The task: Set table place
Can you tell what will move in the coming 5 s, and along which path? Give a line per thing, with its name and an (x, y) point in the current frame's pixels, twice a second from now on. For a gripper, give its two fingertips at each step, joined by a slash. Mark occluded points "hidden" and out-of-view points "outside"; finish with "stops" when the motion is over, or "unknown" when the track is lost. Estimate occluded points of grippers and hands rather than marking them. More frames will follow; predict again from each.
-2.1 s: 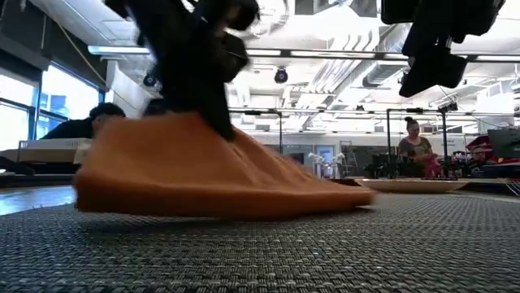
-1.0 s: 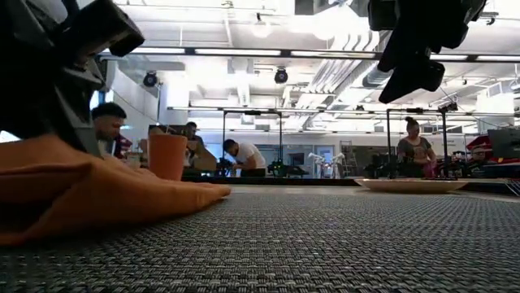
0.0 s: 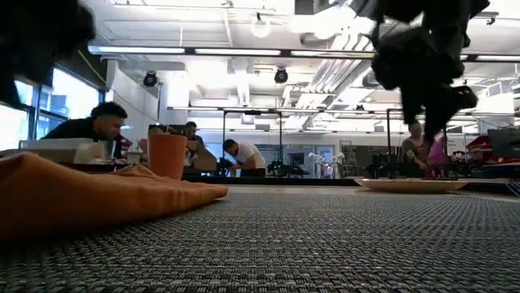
orange patterned plate: (411, 186) (411, 186) (411, 186) (411, 186) (400, 181) (375, 138) (344, 72) (340, 93) (327, 181) (328, 189) (336, 198)
left gripper: (19, 107)/(49, 85) outside outside (219, 5)/(213, 1) (220, 3)/(213, 0) (220, 2)/(213, 0) (219, 0)/(213, 0) (217, 5)/(210, 0) (216, 7)/(211, 0) (214, 11)/(215, 2) (214, 11)/(215, 2)
right gripper: (408, 124)/(429, 138) (416, 153)/(446, 162) (414, 167)/(448, 183) (419, 172)/(445, 191) (424, 173)/(433, 186) (415, 130)/(415, 149) (400, 59)/(400, 94) (396, 64)/(405, 104) (382, 168)/(392, 178) (385, 170)/(397, 184) (398, 160)/(419, 176)

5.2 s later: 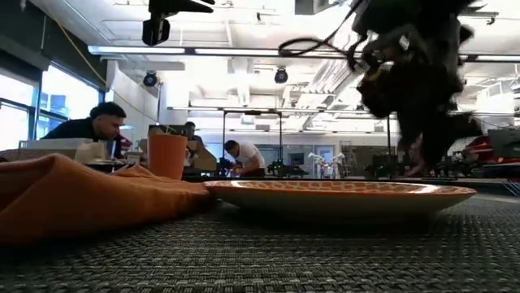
orange-handled fork: (513, 187) (513, 187) (503, 164) (497, 140) (501, 176) (495, 185) (491, 171) (346, 45) (222, 77) (134, 141) (132, 154)
left gripper: (214, 11)/(215, 2) (211, 8)/(211, 0) (210, 6)/(207, 0) outside outside outside (180, 1)/(175, 0) (183, 3)/(177, 0) (175, 5)/(169, 1) (166, 7)/(161, 2) (164, 11)/(159, 4)
right gripper: (404, 156)/(427, 173) (513, 150)/(518, 154) (507, 166)/(514, 168) (496, 144)/(505, 144) (496, 172)/(504, 171) (496, 188)/(504, 188) (496, 185)/(504, 185) (327, 48)/(331, 53) (225, 74)/(229, 80) (165, 135)/(171, 139) outside

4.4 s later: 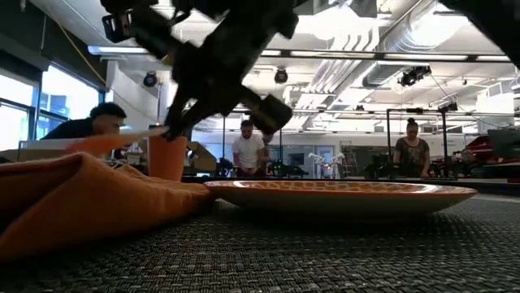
orange cloth napkin: (101, 205) (100, 207) (100, 208) (99, 210) (99, 210) (97, 202) (95, 198) (94, 196) (93, 196) (90, 195) (83, 194)
orange patterned plate: (340, 201) (340, 201) (340, 201) (340, 201) (340, 201) (326, 199) (312, 198) (306, 197) (304, 197) (299, 197) (281, 196)
orange-handled fork: (134, 138) (133, 151) (131, 164) (130, 177) (130, 177) (136, 177) (136, 178) (136, 178) (135, 178) (131, 178) (114, 178)
orange-handled spoon: hidden hidden hidden hidden hidden hidden hidden hidden hidden (460, 208) (448, 206)
dark woven placemat: (263, 243) (263, 243) (263, 243) (263, 243) (263, 243) (261, 237) (260, 232) (260, 230) (260, 230) (259, 230) (256, 228)
left gripper: (167, 7)/(161, 2) (164, 10)/(159, 4) (162, 14)/(158, 6) (159, 18)/(156, 8) (156, 137)/(159, 130) (164, 175)/(165, 169) (182, 138)/(152, 125) (191, 114)/(145, 101) (193, 104)/(145, 95) (192, 103)/(145, 95) (190, 101)/(143, 95)
right gripper: (165, 135)/(171, 139) outside outside outside outside outside outside outside outside (434, 207)/(445, 205) (402, 185)/(429, 189)

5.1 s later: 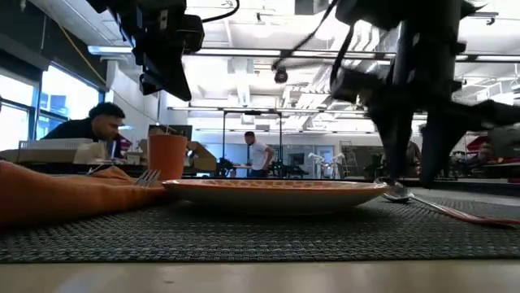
orange-handled knife: hidden hidden hidden hidden hidden hidden (471, 151) (468, 200) (474, 207) (479, 211) (479, 211)
orange cup: (167, 160) (167, 160) (167, 160) (167, 160) (167, 160) (167, 160) (167, 160) (167, 160) (167, 160) (166, 160) (149, 148)
left gripper: (189, 101)/(143, 94) (189, 101)/(143, 94) (189, 100)/(143, 94) (189, 100)/(143, 94) (189, 99)/(143, 94) (189, 98)/(142, 94) (192, 98)/(144, 94) (193, 98)/(145, 93) (174, 100)/(135, 86) (160, 124)/(145, 115) (143, 129)/(143, 127)
right gripper: (394, 179)/(425, 186) outside outside outside outside outside (491, 156)/(500, 158) (445, 196)/(457, 195) (421, 170)/(458, 183) (387, 139)/(435, 163) (370, 128)/(412, 154)

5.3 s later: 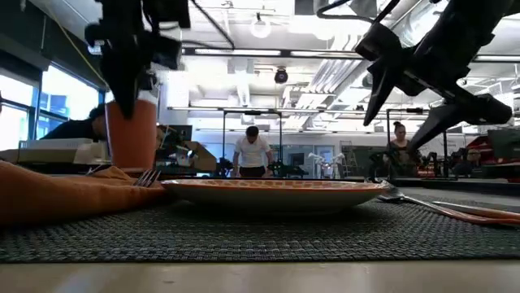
orange cup: (132, 136) (160, 146) (169, 153) stops
left gripper: (128, 120)/(130, 116) (152, 124)/(154, 119) (179, 99)/(159, 79) (214, 51)/(222, 37) (232, 23)/(240, 7) (215, 11)/(215, 8) (181, 53)/(181, 50) (156, 96)/(156, 92) (142, 90)/(142, 86) (134, 73)/(134, 69) (132, 72)/(132, 68)
right gripper: (365, 125)/(405, 152) (362, 129)/(403, 153) (383, 76)/(410, 103) (458, 30)/(461, 26) (457, 39)/(459, 36) (421, 63)/(422, 59) stops

